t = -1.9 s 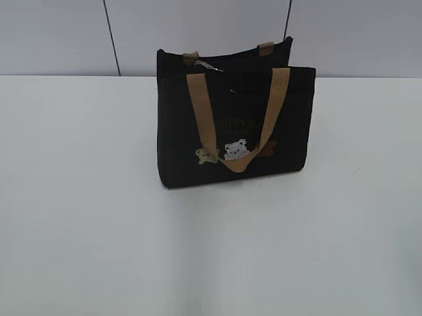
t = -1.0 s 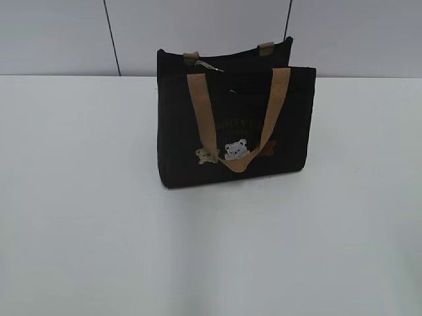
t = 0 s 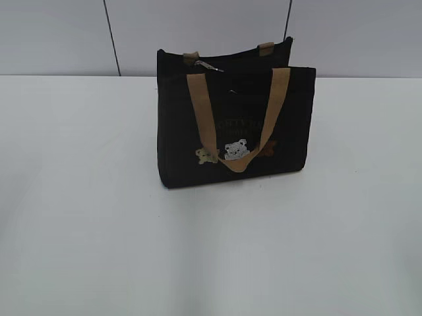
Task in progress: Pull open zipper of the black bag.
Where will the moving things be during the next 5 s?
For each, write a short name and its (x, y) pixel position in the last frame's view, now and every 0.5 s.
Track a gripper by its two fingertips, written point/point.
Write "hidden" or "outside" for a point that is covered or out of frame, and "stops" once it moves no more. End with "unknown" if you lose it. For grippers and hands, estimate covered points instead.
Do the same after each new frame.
robot's left gripper: outside outside (96, 87)/(115, 102) (136, 66)/(143, 81) (168, 71)/(172, 84) (174, 80)/(174, 81) stops
robot's right gripper: outside outside outside outside outside outside outside outside outside (345, 47)/(367, 20) (232, 61)/(244, 28)

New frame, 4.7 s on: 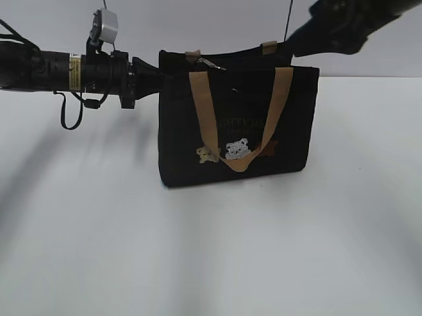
silver zipper pull: (211, 64) (211, 64) (211, 64) (211, 64) (211, 64) (210, 64) (233, 60) (262, 54) (291, 49) (291, 52) (282, 59)
robot's left gripper: (176, 81)/(176, 82) (176, 81)/(177, 82) (176, 81)/(177, 82) (177, 81)/(177, 82) (177, 81)/(177, 82) (177, 82)/(177, 82) (177, 82)/(177, 82) (178, 82)/(178, 82) (178, 82)/(178, 82) (178, 81)/(178, 82) (173, 66)/(177, 75)
robot's right gripper: (293, 46)/(312, 18) (219, 67)/(230, 34) (213, 76)/(225, 46) (214, 77)/(221, 59) (216, 72)/(220, 62) (218, 64)/(218, 64) (235, 49)/(235, 49) (277, 44)/(277, 44) (309, 38)/(309, 38) (307, 39)/(309, 37) (299, 45)/(318, 32)

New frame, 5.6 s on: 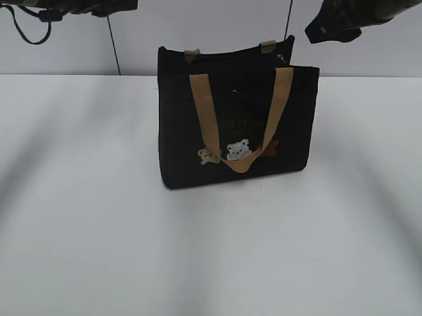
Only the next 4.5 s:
robot's left gripper: outside/(137, 2) (24, 7)/(47, 6) (17, 78)/(52, 76) outside/(27, 116) outside outside stops
robot's right gripper: (311, 36)/(332, 21) (326, 39)/(351, 30) (333, 53)/(359, 48) outside outside outside stops

